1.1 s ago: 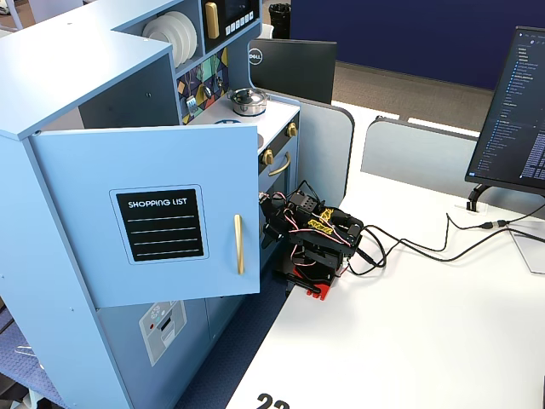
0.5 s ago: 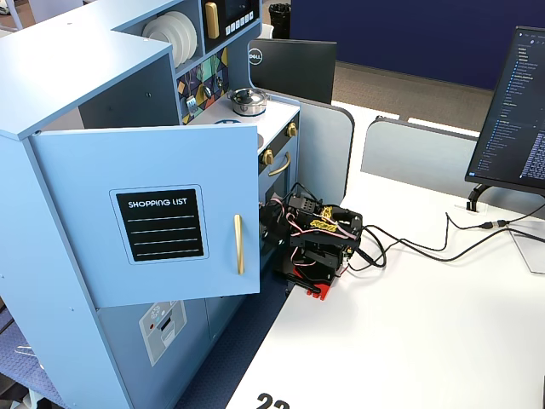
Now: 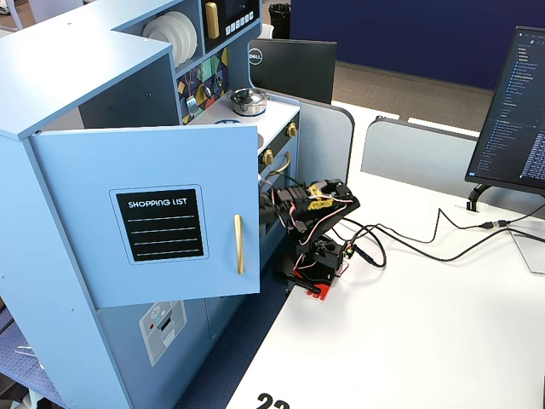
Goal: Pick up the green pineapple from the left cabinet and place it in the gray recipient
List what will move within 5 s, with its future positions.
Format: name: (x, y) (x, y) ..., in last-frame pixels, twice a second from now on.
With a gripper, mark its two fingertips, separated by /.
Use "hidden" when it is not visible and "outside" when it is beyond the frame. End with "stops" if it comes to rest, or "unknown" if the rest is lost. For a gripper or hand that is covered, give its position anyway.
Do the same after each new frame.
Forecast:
black robot gripper: (221, 239)/(219, 228) (206, 235)/(208, 218) (192, 232)/(196, 212) (180, 228)/(183, 212) (188, 213)/(191, 203) (207, 187)/(211, 178) (200, 166)/(204, 157) (192, 144)/(196, 135) (210, 166)/(217, 154) (243, 207)/(243, 200) (254, 235)/(252, 231)

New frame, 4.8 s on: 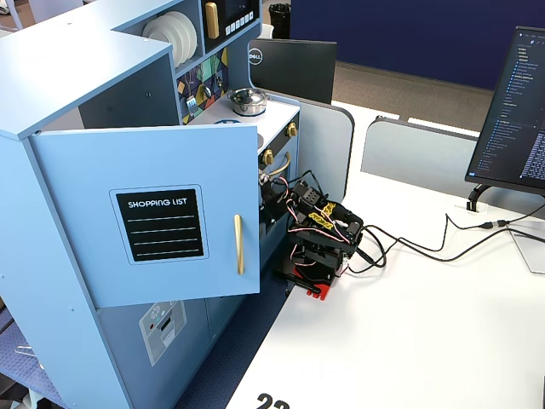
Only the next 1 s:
black robot gripper: (252, 233)/(250, 228) (257, 239)/(255, 235) (262, 246)/(260, 242)

